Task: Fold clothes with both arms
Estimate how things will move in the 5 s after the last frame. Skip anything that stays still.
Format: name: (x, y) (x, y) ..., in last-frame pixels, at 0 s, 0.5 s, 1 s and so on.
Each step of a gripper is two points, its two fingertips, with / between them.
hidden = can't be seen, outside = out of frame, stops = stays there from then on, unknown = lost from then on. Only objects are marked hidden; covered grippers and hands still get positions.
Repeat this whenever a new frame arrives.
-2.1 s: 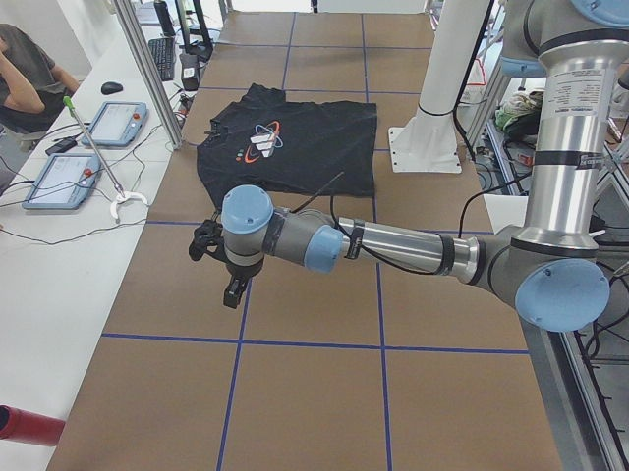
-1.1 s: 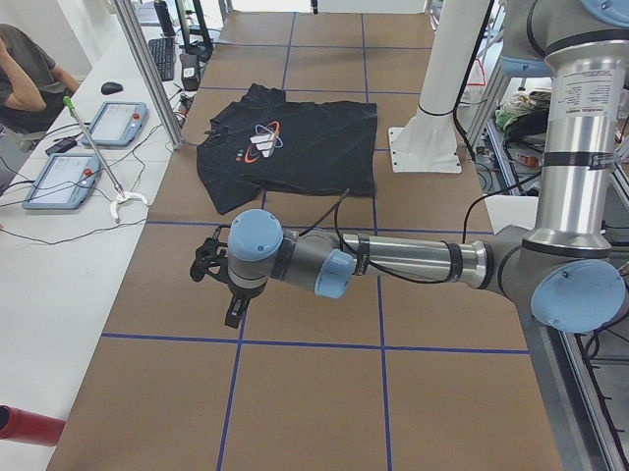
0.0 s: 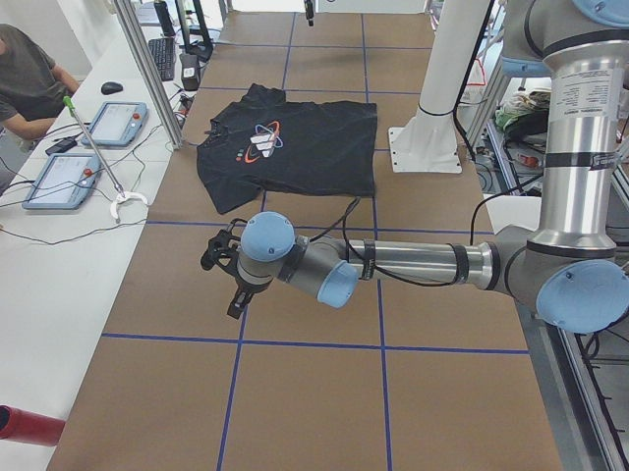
robot's left gripper: (239, 307)/(257, 276) (240, 299)/(260, 269) (242, 293)/(262, 263) stops
robot's right gripper: (313, 24)/(310, 18) (294, 43)/(292, 37) (272, 63)/(269, 56) (259, 73)/(255, 66) (253, 83)/(251, 76) (254, 85)/(253, 79) (255, 84)/(254, 82) (254, 81)/(254, 81) (259, 85)/(259, 85) (258, 107)/(258, 107) (252, 119)/(252, 119)

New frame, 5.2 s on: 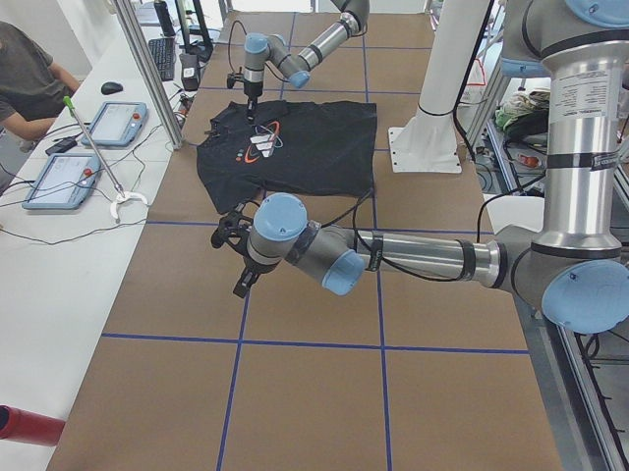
robot's left gripper: (244, 288)/(263, 258) (239, 244)/(256, 218) (232, 213)/(249, 193) (231, 206)/(245, 189) (225, 207)/(232, 195) (220, 214)/(222, 198) (224, 214)/(224, 199) (225, 213)/(225, 200) (223, 215)/(223, 203) (223, 210)/(223, 207) (222, 186)/(222, 186)
robot's right gripper: (253, 122)/(253, 121) (257, 119)/(259, 113) (273, 103)/(275, 96) (287, 87)/(288, 82) stops

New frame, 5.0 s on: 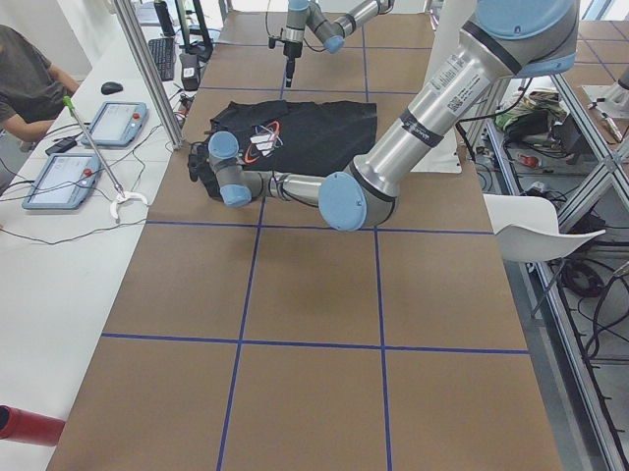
robot's left gripper: (222, 189)/(222, 189) (234, 150)/(234, 150) (235, 144)/(235, 144) (237, 145)/(234, 134) (253, 143)/(249, 121) (265, 139)/(262, 116) (268, 138)/(265, 116) (268, 139)/(265, 116) (268, 140)/(265, 117) stops
robot's right gripper: (290, 86)/(291, 81) (290, 86)/(291, 81) (290, 87)/(291, 81) (290, 86)/(291, 81) (296, 90)/(303, 85) (325, 88)/(334, 84) (348, 98)/(359, 93) (366, 102)/(376, 96) (368, 103)/(378, 97) (370, 104)/(378, 99) (373, 104)/(375, 103)

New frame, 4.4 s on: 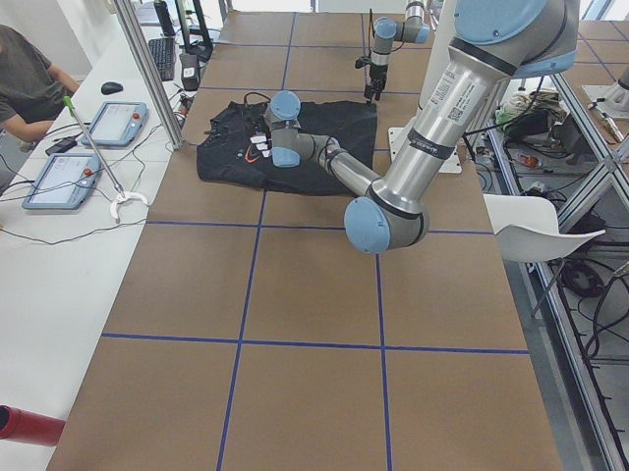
robot's left gripper: (268, 141)/(265, 118) (269, 144)/(266, 121) (270, 145)/(267, 123) (296, 163)/(291, 141) (340, 177)/(331, 157) (375, 188)/(365, 173) (384, 191)/(375, 178) (383, 189)/(375, 177) (383, 189)/(376, 179) (380, 184)/(380, 184) (381, 177)/(381, 176)
robot's right gripper: (369, 104)/(378, 98) (372, 104)/(376, 102) (374, 100)/(375, 100) (378, 90)/(379, 90) stops

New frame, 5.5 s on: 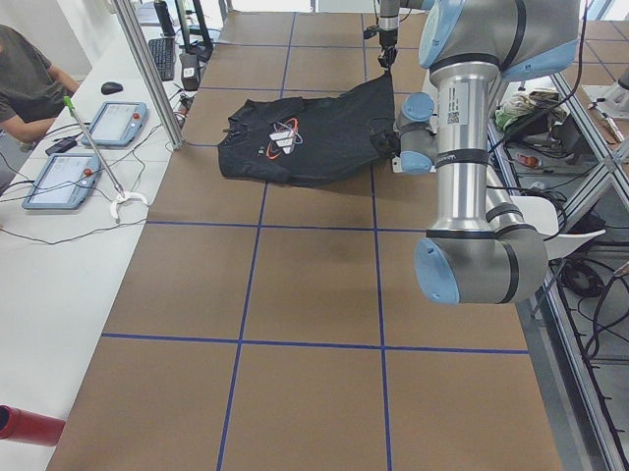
black printed T-shirt: (309, 135) (300, 136) (292, 136) (282, 136) (278, 136) (276, 136) (275, 137) stops
robot's left gripper: (391, 155)/(391, 155) (383, 133)/(383, 132) (330, 139)/(329, 139) (296, 152)/(296, 152) (274, 159)/(274, 159) (259, 165)/(259, 165) (251, 171)/(251, 171) (249, 176)/(248, 176) (246, 183)/(242, 171) (242, 171)/(239, 159) (243, 169)/(240, 156)
robot's right gripper: (387, 76)/(387, 76) (379, 66)/(379, 65) (341, 68)/(342, 68) (312, 66)/(312, 65) (285, 71)/(285, 70) (268, 78)/(268, 78) (262, 83)/(262, 83) (259, 85)/(260, 84) (253, 87)/(264, 80) (269, 82)/(281, 77) (299, 89)/(311, 85)

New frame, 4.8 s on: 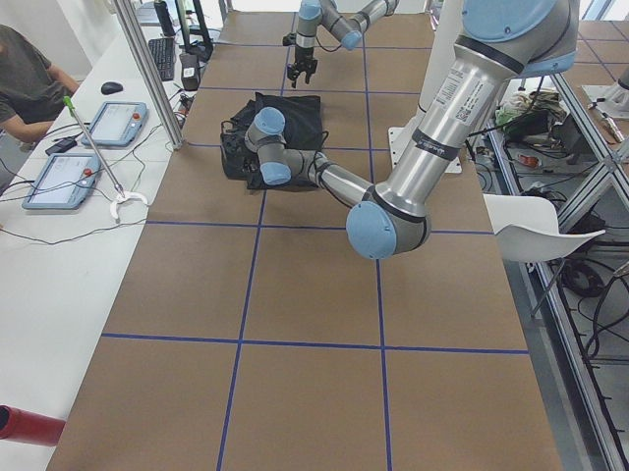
robot's right gripper: (291, 83)/(303, 79) (307, 94)/(317, 90) (311, 97)/(320, 93) (314, 97)/(319, 95) (318, 95)/(318, 95) (326, 89)/(326, 89) (323, 93)/(324, 92) (316, 97)/(324, 94) (314, 100)/(324, 96) (317, 99)/(320, 98) (321, 94)/(321, 94)

